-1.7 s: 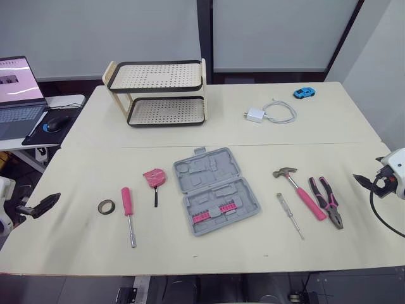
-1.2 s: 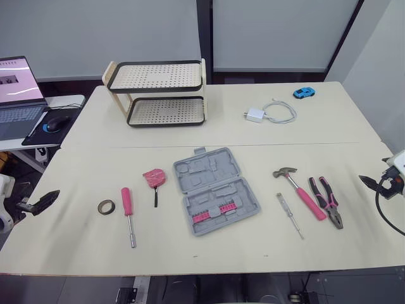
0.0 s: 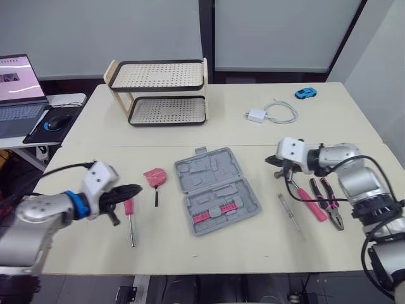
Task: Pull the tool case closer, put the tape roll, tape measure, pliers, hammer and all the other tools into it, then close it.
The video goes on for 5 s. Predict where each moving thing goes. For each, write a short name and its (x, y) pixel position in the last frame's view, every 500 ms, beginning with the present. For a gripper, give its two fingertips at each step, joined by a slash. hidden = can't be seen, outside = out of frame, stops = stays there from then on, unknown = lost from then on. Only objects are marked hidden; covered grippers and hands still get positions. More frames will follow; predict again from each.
grey tool case: (215, 191) (214, 191) (214, 192) (216, 195) (222, 202) (229, 210) (231, 221) (231, 232) (230, 240) stops
left gripper: (139, 186)/(142, 188) (156, 189)/(159, 191) (172, 192)/(175, 193) (184, 196)/(187, 197) (189, 201)/(192, 203) (195, 206)/(198, 208) (196, 214)/(199, 216) (196, 223)/(199, 225) (194, 230)/(197, 233) (193, 233)/(196, 235) (183, 227)/(186, 230)
right gripper: (266, 158)/(265, 160) (256, 165)/(254, 167) (246, 171)/(244, 173) (243, 179)/(241, 181) (250, 189)/(248, 191) (257, 199)/(255, 201) (261, 211)/(259, 213) (263, 223)/(261, 225) (262, 230)/(260, 232) (262, 232)/(260, 234) (270, 226)/(268, 228)

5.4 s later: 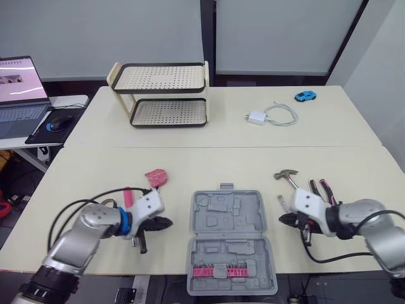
black tape roll: (106, 207) (106, 207) (106, 207) (106, 207) (106, 207) (106, 207) (103, 206) (94, 202) (94, 195) (164, 193) (198, 196)
left gripper: (170, 220)/(173, 223) (64, 191)/(84, 205) (37, 197)/(62, 207) (48, 212)/(73, 223) (63, 232)/(89, 243) (90, 209)/(101, 221) (106, 201)/(115, 214) (99, 200)/(103, 205) (97, 194)/(102, 198) (166, 193)/(170, 200) (201, 197)/(204, 203)
right gripper: (280, 217)/(278, 220) (375, 182)/(358, 205) (393, 177)/(372, 195) (281, 158)/(273, 188) (216, 157)/(218, 200) (216, 163)/(216, 204) (221, 167)/(220, 206) (220, 167)/(219, 209) (220, 169)/(219, 211) (227, 180)/(224, 218) (233, 186)/(226, 221)

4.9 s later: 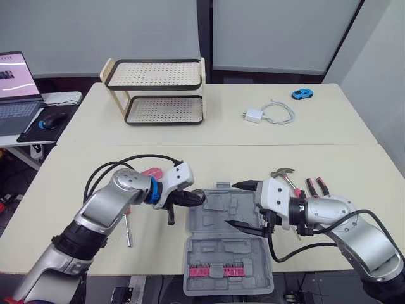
left gripper: (201, 197)/(204, 203) (203, 197)/(205, 203) (201, 199)/(204, 205) (201, 198)/(204, 204) (201, 193)/(204, 199) (202, 189)/(204, 194) (203, 193)/(205, 197) (205, 194)/(208, 198) (146, 179)/(153, 193) (32, 210)/(53, 218) (46, 206)/(67, 216)
right gripper: (232, 186)/(225, 221) (237, 186)/(229, 219) (237, 186)/(229, 219) (236, 185)/(229, 217) (235, 184)/(228, 216) (234, 184)/(227, 216) (236, 184)/(229, 216) (237, 184)/(230, 216) (291, 167)/(282, 194) (383, 191)/(369, 208) (351, 176)/(339, 197)

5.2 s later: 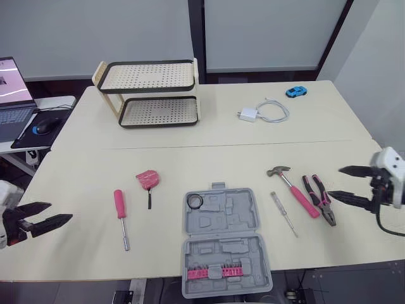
pink tape measure: (154, 178) (154, 178) (154, 178) (154, 178) (154, 178) (154, 179) (153, 180) (153, 181) (154, 182) (153, 183) (156, 192)
left gripper: (52, 204)/(73, 215) (80, 214)/(104, 226) (120, 208)/(146, 216) (142, 194)/(172, 196) (144, 191)/(173, 192) (145, 190)/(169, 191) (145, 194)/(156, 195) (142, 196)/(152, 197) (137, 196)/(154, 197) (142, 194)/(152, 195) (153, 203)/(157, 204)
right gripper: (338, 170)/(327, 193) (251, 154)/(248, 187) (231, 156)/(230, 192) (235, 156)/(230, 190) (237, 153)/(231, 187) (238, 151)/(231, 184) (238, 151)/(230, 184) (238, 151)/(230, 184) (237, 151)/(230, 184) (239, 155)/(232, 188) (239, 164)/(234, 199)

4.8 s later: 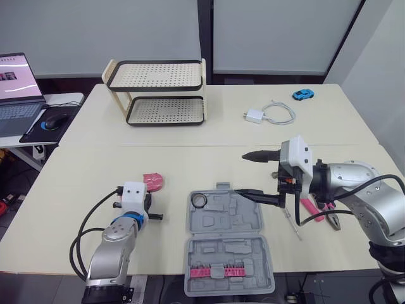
pink tape measure: (153, 183) (162, 206) (163, 236) (162, 242) (162, 242) (162, 242) (162, 242) (162, 238) (162, 233) (177, 214) (220, 207)
left gripper: (146, 193)/(149, 194) (165, 218)/(168, 220) (158, 252)/(161, 255) (154, 257)/(158, 262) (145, 249)/(151, 268) (139, 226)/(144, 259) (156, 227)/(159, 258) (157, 224)/(161, 253) (159, 220)/(162, 247) (173, 200)/(176, 230) (217, 192)/(220, 223)
right gripper: (241, 157)/(234, 190) (236, 175)/(235, 212) (232, 181)/(232, 220) (230, 183)/(230, 222) (229, 183)/(229, 222) (229, 184)/(230, 223) (233, 186)/(236, 225) (236, 185)/(238, 224) (238, 184)/(240, 223) (253, 184)/(253, 217) (266, 194)/(262, 206)

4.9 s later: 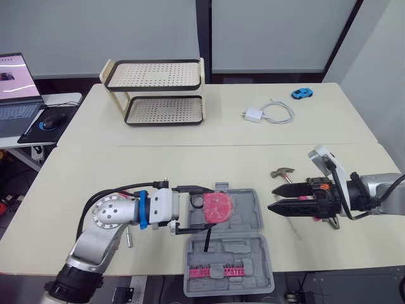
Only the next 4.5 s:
pink tape measure: (217, 208) (230, 206) (233, 206) (235, 205) (243, 210) (261, 225) (278, 239) (283, 246) (286, 248) (289, 249)
left gripper: (214, 192)/(217, 224) (228, 190)/(230, 222) (230, 189)/(232, 222) (233, 189)/(234, 221) (231, 192)/(232, 226) (224, 202)/(225, 242) (216, 212)/(217, 257) (213, 215)/(214, 261) (216, 212)/(217, 258) (219, 217)/(219, 264)
right gripper: (271, 192)/(267, 207) (244, 200)/(242, 201) (240, 202)/(238, 202) (236, 203)/(234, 203) (241, 209)/(239, 209) (258, 222)/(256, 223) (275, 235)/(273, 237) (280, 243)/(278, 245) (286, 243)/(283, 246) (308, 232)/(309, 260)

